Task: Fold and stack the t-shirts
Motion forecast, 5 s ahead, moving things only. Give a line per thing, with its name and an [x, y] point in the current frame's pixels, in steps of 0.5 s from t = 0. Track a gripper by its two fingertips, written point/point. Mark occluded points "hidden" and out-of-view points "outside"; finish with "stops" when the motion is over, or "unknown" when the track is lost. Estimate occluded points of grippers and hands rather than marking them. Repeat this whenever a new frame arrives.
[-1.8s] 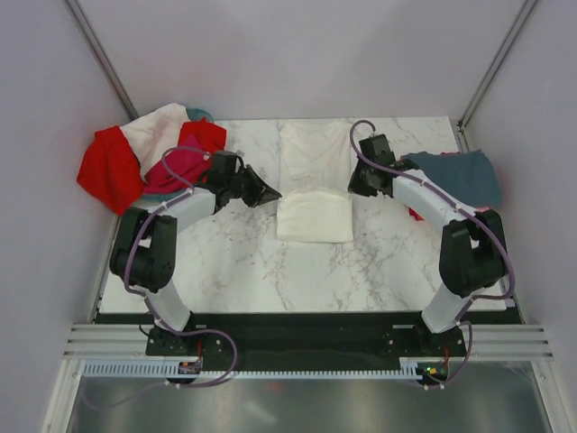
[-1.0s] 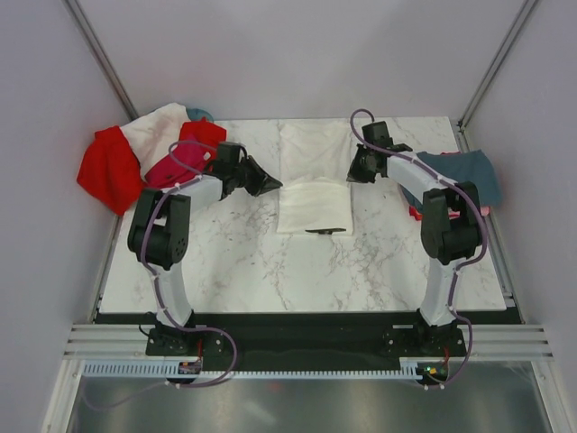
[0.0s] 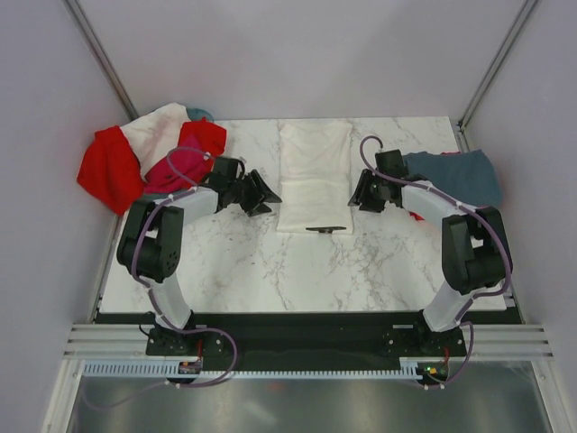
white t-shirt with black print: [315, 178] [315, 178] [315, 178] [315, 181] [314, 198] [313, 200] [313, 200] [313, 200] [313, 200] [314, 202] [314, 208]
robot's left gripper: [271, 209]/[281, 201] [274, 218]/[284, 211] [279, 223]/[281, 222] [277, 228]/[277, 228] [274, 255]/[274, 255] [266, 261]/[275, 257] [267, 264]/[276, 260] [271, 259]/[276, 257] [273, 259]/[274, 259] [274, 256]/[274, 256] [275, 253]/[275, 253]
robot's right gripper: [350, 204]/[359, 208] [345, 214]/[354, 217] [349, 223]/[350, 223] [352, 227]/[352, 227] [350, 249]/[357, 252] [345, 254]/[356, 257] [343, 259]/[350, 260] [343, 258]/[352, 260] [345, 259]/[351, 261] [347, 263]/[347, 263] [354, 253]/[354, 253]

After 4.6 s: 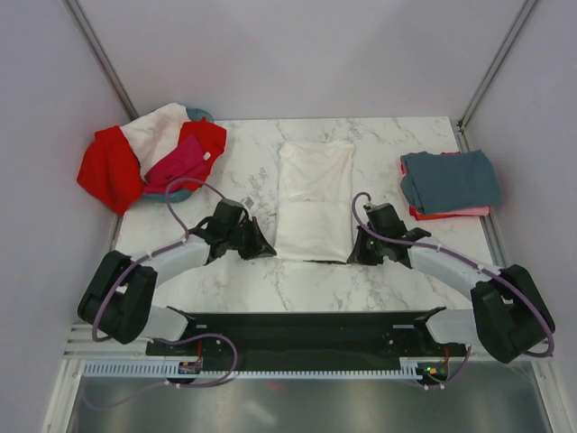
white t-shirt with black print: [315, 202] [314, 210] [314, 208] [315, 202] [316, 201] [315, 199] [315, 191] stops
robot's left gripper: [275, 253]/[275, 253] [275, 255]/[275, 255] [275, 242]/[275, 242] [277, 210]/[277, 210] [275, 186]/[275, 186] [277, 173]/[277, 173] [277, 164]/[281, 160] [265, 174]/[282, 163] [267, 180]/[284, 170] [273, 176]/[284, 169] [282, 169]/[283, 168]
robot's right gripper: [349, 262]/[349, 262] [356, 253]/[356, 253] [356, 229]/[356, 229] [357, 196]/[357, 196] [351, 176]/[351, 176] [346, 168]/[346, 168] [338, 157]/[346, 160] [339, 162]/[355, 169] [337, 164]/[350, 169] [340, 165]/[341, 166] [338, 164]/[346, 168]

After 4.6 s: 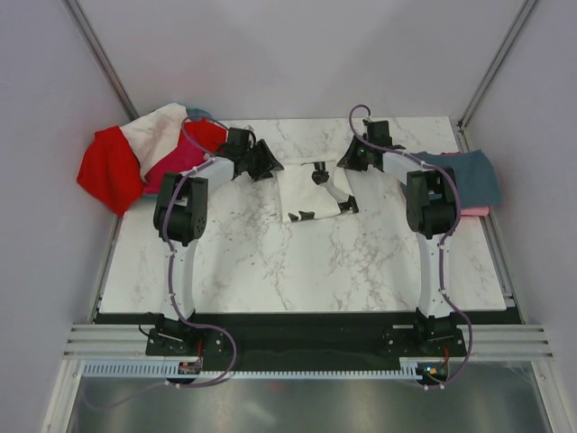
white t-shirt with black print: [316, 190] [314, 188] [313, 186] [313, 184] [312, 187] [314, 189] [313, 190] [312, 190] [312, 190] [304, 189] [303, 188]
stack of folded blue, pink and red t-shirts: [449, 184] [449, 184] [449, 184] [449, 184] [449, 184] [449, 184] [449, 184] [449, 184] [449, 184] [423, 183] [421, 183]
robot's left gripper: [273, 175]/[283, 169] [282, 168]/[283, 167] [282, 166]/[284, 164] [284, 163]/[284, 163] [281, 165]/[281, 165] [280, 171]/[280, 171] [279, 167]/[279, 167] [279, 166]/[279, 166] [280, 165]/[280, 165] [272, 164]/[272, 164] [272, 161]/[272, 161]
robot's right gripper: [340, 165]/[341, 166] [337, 163]/[347, 169] [340, 161]/[348, 165] [342, 162]/[342, 162] [351, 163]/[362, 167] [377, 175]/[386, 174] [393, 183]/[402, 179] [404, 183]/[412, 179] [407, 183]/[407, 183] [369, 184]/[373, 182] [341, 159]/[360, 159]

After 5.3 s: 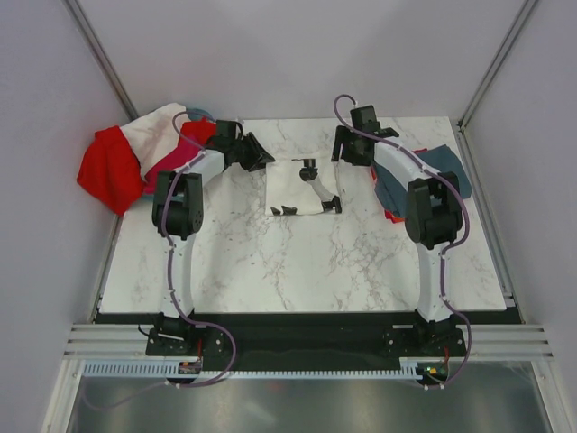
white t-shirt with black print: [303, 188] [303, 188] [303, 187] [302, 185] [300, 187] [345, 169] [393, 172] [440, 183] [437, 184] [428, 178] [423, 180]
robot's left gripper: [268, 165]/[274, 160] [262, 169]/[274, 160] [264, 169]/[271, 164] [271, 165]/[271, 165] [270, 161]/[270, 161] [297, 141]/[297, 141] [379, 157]/[379, 157] [415, 168]/[415, 168] [407, 164]/[407, 164] [391, 153]/[391, 153] [365, 161]/[383, 156]
robot's right gripper: [333, 160]/[353, 163] [325, 163]/[339, 168] [326, 160]/[336, 163] [329, 162]/[329, 162] [333, 164]/[333, 164] [377, 132]/[377, 132] [467, 128]/[467, 128] [495, 149]/[495, 149] [479, 149]/[479, 149] [461, 141]/[461, 141] [441, 137]/[459, 152]

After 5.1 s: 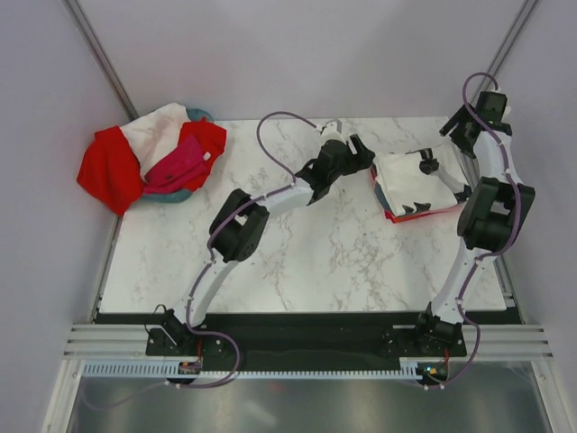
robot's left gripper: [356, 160]/[375, 155] [344, 139]/[366, 136] [311, 144]/[333, 140] [309, 152]/[331, 149] [318, 158]/[338, 155] [307, 168]/[330, 165] [292, 172]/[317, 169] [284, 176]/[310, 172] [282, 174]/[307, 171] [269, 171]/[295, 167] [253, 191]/[280, 187]
robot's right gripper: [444, 134]/[462, 149] [430, 126]/[431, 127] [399, 148]/[399, 149] [412, 141]/[412, 142] [430, 147]/[430, 147] [443, 146]/[444, 151] [416, 166]/[417, 170] [400, 192]/[400, 195] [391, 150]/[392, 151] [380, 150]/[381, 152] [372, 133]/[374, 135]

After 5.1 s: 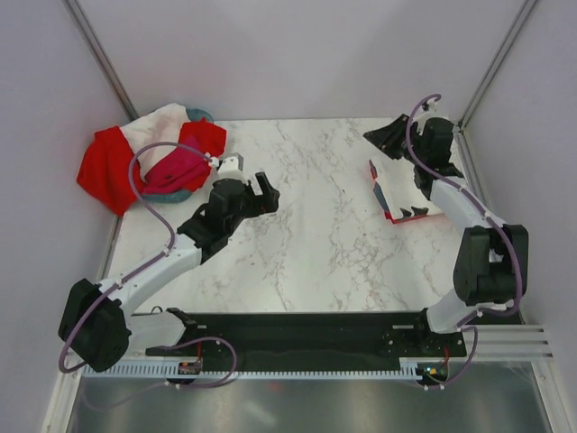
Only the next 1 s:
robot's left gripper: [250, 196]/[277, 192] [237, 233]/[263, 232] [241, 241]/[265, 244]
robot's right gripper: [365, 135]/[368, 138] [358, 207]/[380, 210] [365, 223]/[389, 228]

